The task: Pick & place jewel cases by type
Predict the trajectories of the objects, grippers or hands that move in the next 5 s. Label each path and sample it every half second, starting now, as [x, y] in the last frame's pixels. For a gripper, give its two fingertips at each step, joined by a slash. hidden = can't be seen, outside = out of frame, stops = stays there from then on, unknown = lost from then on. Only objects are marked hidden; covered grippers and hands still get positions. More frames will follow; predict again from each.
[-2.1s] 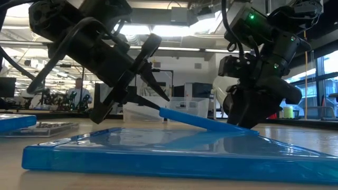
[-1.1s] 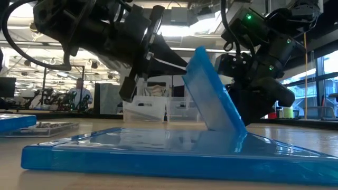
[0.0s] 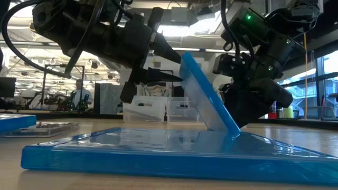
blue plastic disc case: [209, 97] [205, 99] [197, 102] [197, 105] [199, 95] [202, 85] [187, 52] [181, 73] [185, 96] [187, 101] [188, 104]
robot's left gripper: [187, 65]/[183, 79] [184, 73]/[180, 84] [178, 80]/[176, 86] [173, 89]/[171, 92] [171, 87]/[170, 90] [171, 74]/[170, 77] [162, 50]/[161, 53] [167, 66]/[166, 68] [169, 88]/[168, 89] [170, 91]/[169, 92] [173, 89]/[171, 93]
robot's right gripper: [226, 132]/[217, 126] [226, 132]/[217, 126] [227, 132]/[218, 126] [228, 133]/[219, 127] [236, 117]/[229, 111] [240, 92]/[237, 88] [247, 97]/[244, 92] [240, 94]/[239, 89] [240, 93]/[238, 89] stops

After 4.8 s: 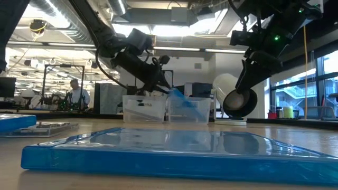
blue plastic disc case: [185, 152] [185, 152] [185, 152] [185, 152] [185, 152] [185, 152] [175, 144] [164, 135] [180, 129] [184, 128] [187, 129]
robot's left gripper: [171, 90]/[169, 93] [173, 89]/[170, 94] [170, 85]/[165, 93] [170, 41]/[172, 49] [163, 37]/[167, 40] [158, 29]/[163, 29] [158, 25]/[162, 25] [153, 32]/[156, 34] [145, 48]/[144, 48] [136, 75]/[133, 76] [138, 120]/[133, 129]
robot's right gripper: [237, 93]/[237, 88] [237, 93]/[237, 88] [237, 93]/[237, 88] [231, 89]/[229, 85] [222, 72]/[210, 74] [223, 78]/[184, 82] [223, 137]/[178, 135] [192, 144]/[180, 137] [194, 140]/[201, 134] [193, 139]/[207, 134] [193, 140]/[205, 134]

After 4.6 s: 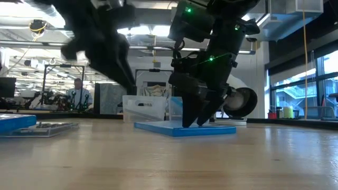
blue plastic disc case: [184, 128] [188, 129] [192, 129] [195, 129] [196, 129] [200, 129] [204, 129] [204, 123] [204, 117] [204, 113] [203, 106]
robot's left gripper: [135, 87]/[131, 90] [139, 119]/[135, 128] [141, 118]/[135, 127] [146, 117]/[142, 125] [151, 115]/[147, 123] [157, 121]/[152, 129] [166, 120]/[161, 128] [167, 120]/[163, 128] [168, 117]/[164, 126] [172, 103]/[168, 113] [170, 104]/[169, 107]
robot's right gripper: [193, 139]/[206, 133] [193, 138]/[204, 132] [212, 101]/[219, 99] [234, 106]/[239, 105] [217, 110]/[227, 119] [218, 119]/[227, 132] [215, 116]/[225, 131] [212, 108]/[220, 126] stops

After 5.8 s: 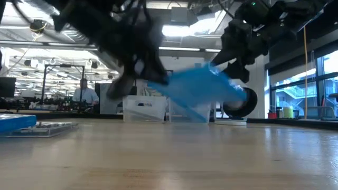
blue plastic disc case: [198, 87] [188, 65] [184, 61] [187, 77] [186, 87] [185, 93] [184, 96] [185, 101] [188, 105] stops
robot's left gripper: [169, 78]/[168, 80] [164, 56]/[163, 58] [165, 57]/[164, 59] [168, 71]/[167, 73] [168, 85]/[166, 87] [167, 85]/[166, 87] [168, 85]/[166, 88] [166, 83]/[163, 88] [159, 85]/[156, 90] [156, 81]/[153, 86] [157, 36]/[156, 37]
robot's right gripper: [211, 65]/[214, 79] [219, 72]/[224, 83] [229, 64]/[235, 70] [228, 69]/[235, 75] [229, 71]/[237, 75] [230, 71]/[238, 75] [230, 72]/[239, 76] [233, 75]/[241, 78] stops

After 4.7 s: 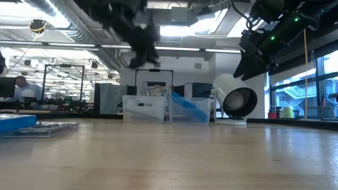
robot's left gripper: [158, 58]/[158, 62] [154, 30]/[150, 27] [145, 36]/[140, 31] [140, 27]/[134, 22] [145, 37]/[143, 33] [146, 31]/[144, 28] stops
robot's right gripper: [234, 77]/[242, 80] [233, 77]/[239, 81] [276, 67]/[278, 73] outside outside outside outside outside outside/[335, 138] [277, 132]/[252, 122] [230, 126]/[217, 117]

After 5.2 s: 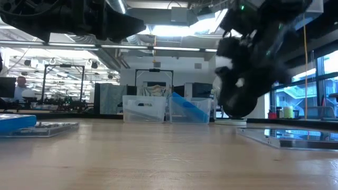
clear CD jewel case: [297, 138] [297, 138] [297, 138] [296, 139] [292, 139] [286, 140] [279, 140] [265, 138] [250, 135] [244, 134] [244, 134]
robot's left gripper: [146, 26]/[144, 23] [146, 24]/[143, 20] [166, 51]/[164, 49] [204, 75]/[203, 76] [238, 102]/[237, 107] [224, 121]/[220, 128] [214, 132]/[208, 139] [197, 143]/[192, 149] [187, 145]/[186, 149] stops
robot's right gripper: [233, 110]/[218, 106] [319, 118]/[287, 117] [334, 139]/[295, 136] [324, 141]/[291, 137] [316, 141]/[286, 137] [296, 140]/[268, 136] [276, 136]/[253, 132] [262, 116]/[251, 112] [289, 100]/[273, 102] [294, 130]/[274, 127] [300, 141]/[277, 136]

